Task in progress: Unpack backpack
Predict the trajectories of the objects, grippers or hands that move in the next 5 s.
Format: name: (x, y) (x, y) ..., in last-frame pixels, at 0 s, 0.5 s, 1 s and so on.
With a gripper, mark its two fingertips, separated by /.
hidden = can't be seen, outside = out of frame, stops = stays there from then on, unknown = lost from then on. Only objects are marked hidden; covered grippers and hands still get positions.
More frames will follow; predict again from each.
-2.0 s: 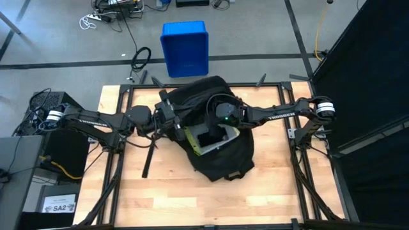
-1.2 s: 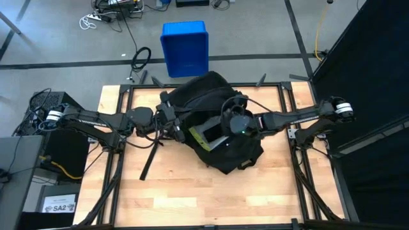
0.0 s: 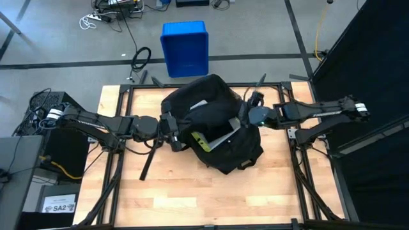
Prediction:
black backpack: (212, 123) (211, 123) (211, 122) (211, 123) (210, 129) (205, 134) (203, 133) (203, 132) stops
gray laptop: (207, 118) (207, 118) (208, 118) (207, 116) hidden hidden (203, 126) (204, 125) hidden hidden hidden
yellow-green notebook: (208, 124) (208, 124) (209, 123) (208, 121) hidden (201, 133) (199, 130) (200, 129) hidden hidden hidden
robot's left gripper: (193, 122)/(193, 122) (193, 123)/(193, 123) (193, 123)/(193, 123) (193, 122)/(193, 122) (190, 118)/(190, 118) (182, 126)/(182, 126) (180, 131)/(180, 131) (181, 136)/(181, 142) (176, 177)/(176, 181) (185, 172)/(184, 175) (186, 166)/(186, 169)
robot's right gripper: (235, 115)/(238, 105) (234, 164)/(233, 156) (233, 166)/(232, 158) (227, 150)/(227, 150) (221, 146)/(221, 146) (193, 178)/(193, 178) (188, 175)/(187, 169) (199, 173)/(196, 162) (208, 165)/(208, 157) (216, 173)/(215, 165) (215, 188)/(213, 180)

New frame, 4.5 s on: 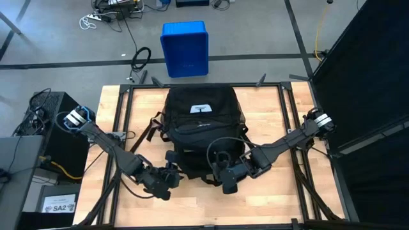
black backpack: (204, 131) (206, 133) (208, 136) (208, 137) (209, 134) (209, 128) (209, 128) (209, 128) (209, 127) (210, 120) (210, 120)
robot's left gripper: (185, 173)/(185, 176) (186, 166)/(186, 169) (189, 178)/(188, 181) (196, 191)/(195, 193) (200, 170)/(200, 173) (199, 154)/(198, 156) (196, 152)/(195, 154) (195, 165)/(194, 168) (194, 172)/(193, 174) (195, 159)/(194, 161) (195, 158)/(194, 160)
robot's right gripper: (215, 172)/(214, 165) (215, 185)/(213, 177) (225, 190)/(223, 183) (231, 196)/(230, 189) (229, 183)/(229, 177) (224, 179)/(224, 172) (222, 175)/(222, 167) (222, 175)/(222, 166) (222, 175)/(222, 166) (222, 176)/(222, 167) (217, 165)/(217, 155)

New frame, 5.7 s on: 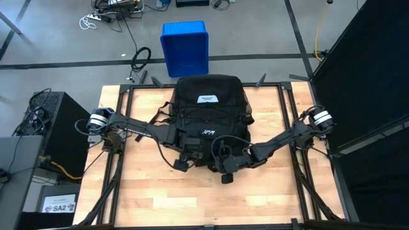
black backpack: (210, 120) (210, 120) (210, 121) (210, 121) (210, 121) (211, 121) (211, 121) (212, 122) (211, 124) (210, 142) (210, 146)
robot's left gripper: (194, 151)/(193, 153) (189, 152)/(189, 155) (181, 140)/(181, 143) (183, 150)/(182, 154) (187, 147)/(186, 159) (182, 132)/(183, 144) (180, 119)/(184, 126) (190, 115)/(190, 116) (186, 93)/(186, 93) (188, 123)/(188, 123) (188, 137)/(188, 137)
robot's right gripper: (212, 164)/(211, 159) (210, 162)/(210, 162) (210, 162)/(210, 162) (210, 162)/(210, 162) (209, 161)/(209, 161) (209, 161)/(209, 161) (209, 162)/(209, 162) (212, 155)/(212, 155) (219, 127)/(219, 127) (211, 174)/(211, 174) (211, 178)/(210, 177)

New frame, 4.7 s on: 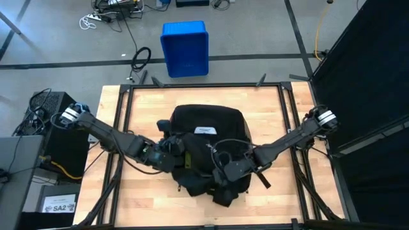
black backpack: (210, 150) (210, 143) (210, 141) (209, 141) (209, 141) stops
yellow-green notebook: (207, 148) hidden (211, 137) (211, 137) (211, 137) (210, 137) (210, 137) stops
robot's left gripper: (187, 133)/(187, 133) (188, 136)/(188, 136) (185, 132)/(185, 132) (180, 128)/(180, 128) (176, 129)/(176, 129) (177, 130)/(177, 130) (179, 131)/(179, 131) (185, 125)/(185, 125) (185, 127)/(190, 136) (196, 143)/(199, 154) (198, 138)/(202, 147)
robot's right gripper: (209, 181)/(209, 181) (210, 180)/(209, 176) (229, 165)/(230, 154) (240, 152)/(242, 146) (249, 140)/(252, 136) (252, 138)/(254, 135) (240, 158)/(241, 156) (226, 151)/(226, 151) (221, 145)/(221, 144) (219, 143)/(220, 142) (219, 143)/(220, 141)

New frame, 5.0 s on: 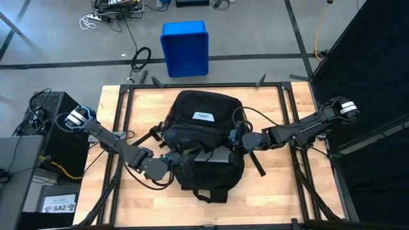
robot's left gripper: (198, 138)/(202, 147) (199, 146)/(203, 155) (213, 141)/(215, 151) (215, 136)/(218, 146) (213, 134)/(215, 140) (212, 132)/(212, 132) (212, 133)/(212, 133) (211, 131)/(211, 131) (215, 144)/(215, 147) (228, 170)/(227, 179) (222, 171)/(221, 179)
robot's right gripper: (219, 143)/(220, 141) (219, 143)/(219, 141) (219, 143)/(219, 141) (219, 143)/(219, 141) (221, 145)/(222, 143) (235, 150)/(235, 149) (240, 132)/(240, 132) (233, 149)/(233, 148) (231, 151)/(231, 149) (231, 142)/(231, 141) (232, 142)/(232, 140)

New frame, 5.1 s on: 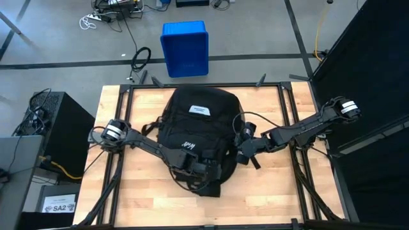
black backpack: (200, 136) (196, 137) (191, 137) (188, 138) stops
robot's left gripper: (218, 173)/(217, 178) (192, 187)/(192, 187) (170, 179)/(170, 179) (174, 175)/(174, 177) (178, 166)/(178, 169) (182, 158)/(183, 160) (187, 161)/(187, 164) stops
robot's right gripper: (233, 142)/(233, 140) (234, 141)/(234, 140) (229, 150)/(229, 148) (220, 160)/(219, 154) (213, 151)/(211, 145) (207, 155)/(205, 148) (197, 146)/(198, 140) (209, 158)/(209, 153) (208, 167)/(207, 161) (206, 169)/(205, 162) (204, 166)/(204, 166)

